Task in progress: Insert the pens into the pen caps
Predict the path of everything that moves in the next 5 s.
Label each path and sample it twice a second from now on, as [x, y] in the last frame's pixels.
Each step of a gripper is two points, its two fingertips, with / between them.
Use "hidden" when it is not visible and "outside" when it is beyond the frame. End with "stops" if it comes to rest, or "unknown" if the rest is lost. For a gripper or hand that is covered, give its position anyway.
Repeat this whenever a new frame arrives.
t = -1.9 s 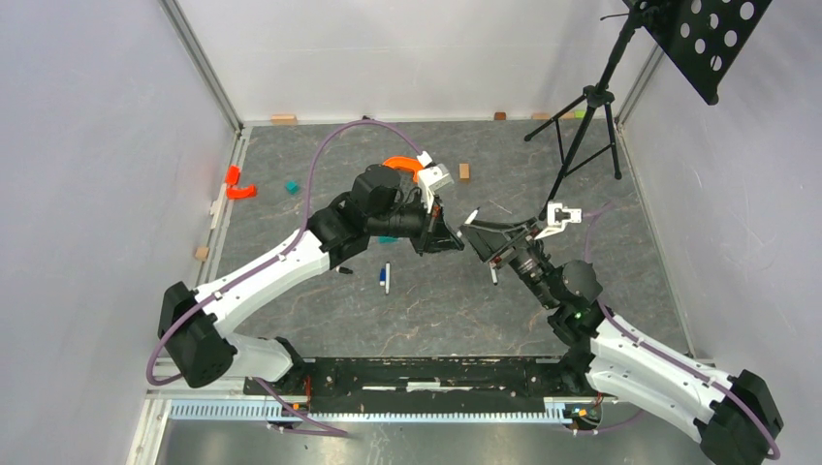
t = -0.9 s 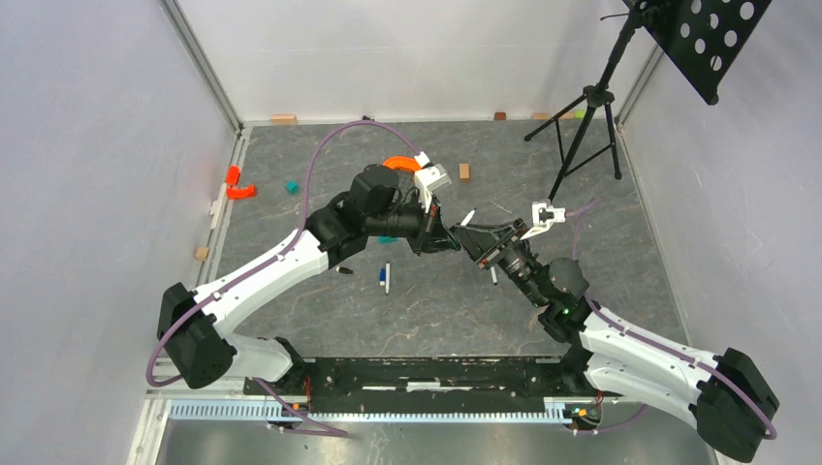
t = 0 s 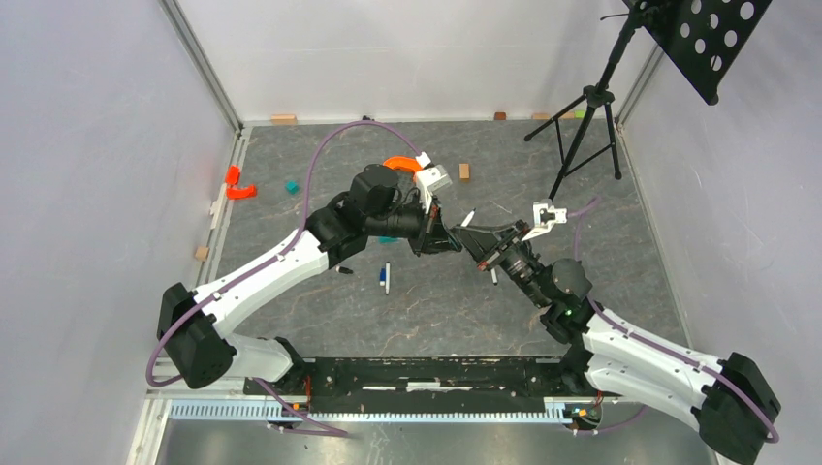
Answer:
white pen: [464, 224] [483, 228] [508, 230] [519, 236] [520, 241] [520, 245] [518, 247] [518, 248] [533, 242] [541, 242] [543, 243]
blue pen cap: [381, 276] [381, 276] [381, 276] [381, 276] hidden hidden hidden hidden [432, 268] hidden hidden
robot's left gripper: [461, 246]/[461, 246] [449, 229]/[468, 253] [405, 211]/[440, 220] [340, 247]/[375, 234] [339, 280]/[362, 267] [368, 279]/[387, 275] [371, 279]/[383, 279] [382, 268]/[382, 268] [425, 267]/[426, 269] [429, 280]/[429, 282] [436, 263]/[422, 294]
robot's right gripper: [454, 226]/[454, 226] [472, 227]/[472, 227] [507, 225]/[507, 225] [516, 232]/[516, 232] [519, 240]/[519, 240] [516, 243]/[516, 243] [514, 246]/[514, 246] [513, 246]/[513, 246] [530, 239]/[530, 239] [540, 239]/[540, 239] [539, 239]/[539, 239]

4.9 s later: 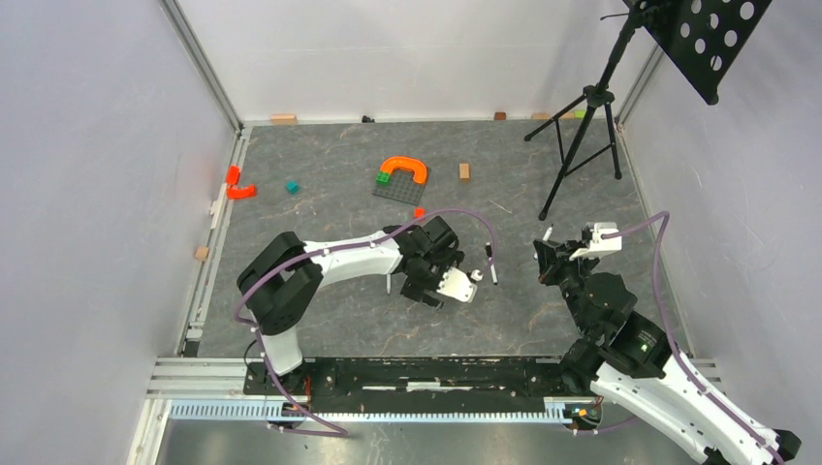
robot's left gripper: [436, 264]/[423, 295] [428, 214]/[434, 251] [364, 225]/[400, 217] [379, 279]/[405, 251] [415, 291]/[432, 271] [421, 289]/[429, 279] [423, 284]/[431, 276] [430, 273]/[433, 271] [425, 272]/[441, 269] [429, 275]/[441, 273] [435, 275]/[438, 274]

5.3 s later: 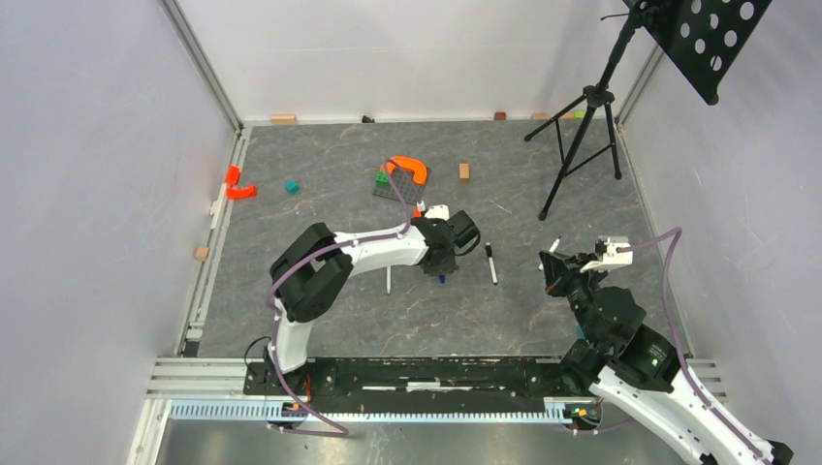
white pen: [548, 254] [544, 252] [519, 249] [487, 248] [459, 252] [437, 249] [430, 242] [431, 242] [433, 242] [432, 237] [432, 223]
blue pen cap: [442, 275] hidden hidden [429, 189] [425, 185] [431, 190] [434, 195] [431, 191] stops
robot's left gripper: [440, 271]/[443, 271] [448, 232]/[450, 232] [429, 203]/[432, 203] [427, 180]/[429, 180] [425, 177]/[426, 178] [433, 185]/[434, 186] [436, 189]/[436, 190] [430, 183]/[431, 184] stops
robot's right gripper: [545, 251]/[545, 251] [542, 249]/[542, 249] [518, 246]/[518, 246] [483, 246]/[483, 246] [451, 256]/[451, 256] [429, 251]/[429, 251] [425, 242]/[425, 242] [425, 243]/[425, 243] [427, 243]/[427, 243] [427, 238]/[427, 238] [427, 223]/[427, 223]

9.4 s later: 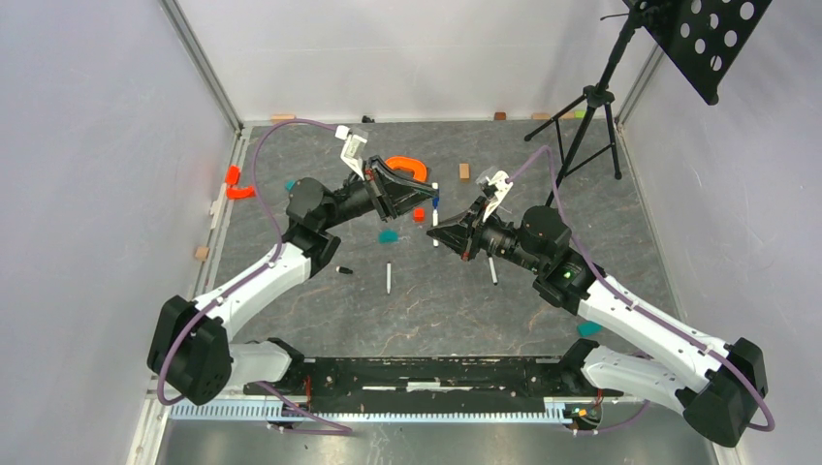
white pen: [435, 227] [436, 225] [437, 223] [438, 221] [436, 213] [446, 214] [453, 222] [461, 214] [464, 210] [451, 215] [446, 218]
blue pen cap: [435, 194] [436, 195] [437, 195] [438, 192] [436, 186] [446, 188] [455, 196] [465, 188] [466, 184] [448, 190] [443, 193]
robot's left gripper: [437, 189]/[438, 190] [438, 190]/[439, 191] [439, 191]/[440, 192] [440, 189]/[441, 190] [437, 182]/[439, 183] [449, 185]/[450, 187] [460, 196]/[461, 198] [460, 207]/[463, 233] [423, 178]/[441, 198] [422, 185]/[443, 198] [425, 188]/[442, 196]
robot's right gripper: [430, 227]/[430, 227] [431, 226]/[431, 226] [432, 221]/[432, 221] [435, 218]/[435, 218] [434, 210]/[434, 210] [443, 211]/[443, 211] [447, 221]/[447, 221] [456, 206]/[456, 206] [464, 206]/[464, 206] [449, 215]/[449, 215] [437, 225]/[437, 225]

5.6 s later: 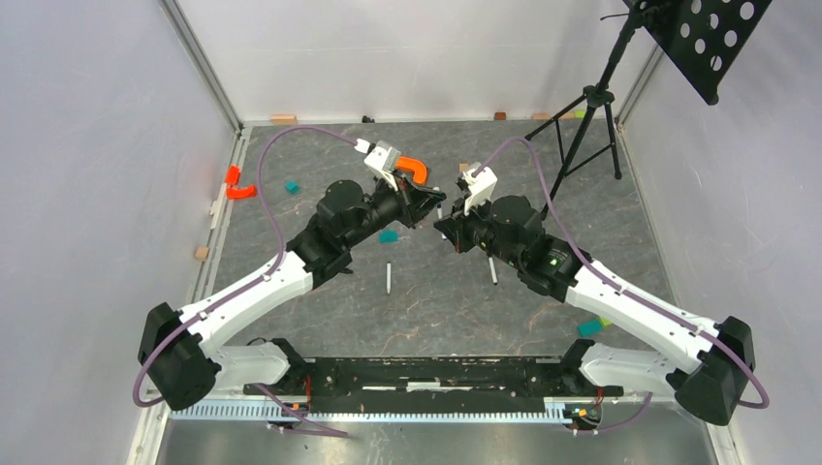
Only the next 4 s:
white pen: [441, 221] [450, 224] [452, 225] [465, 214] [469, 226] hidden hidden hidden [467, 267]
blue pen cap: [437, 198] [446, 201] [448, 202] [464, 190] [466, 206] hidden hidden hidden hidden
robot's left gripper: [442, 192]/[442, 192] [455, 198]/[455, 198] [449, 194]/[463, 215] [424, 184]/[446, 210] [357, 163]/[395, 170] [341, 166]/[381, 168] [340, 166]/[380, 168] [338, 166]/[379, 168] [321, 165]/[362, 164]
robot's right gripper: [439, 221]/[439, 221] [447, 223]/[447, 223] [447, 225]/[447, 225] [464, 210]/[464, 210] [471, 254]/[471, 254] [472, 276]/[472, 276] [469, 276]/[478, 273] [448, 245]/[472, 236] [400, 250]/[421, 239]

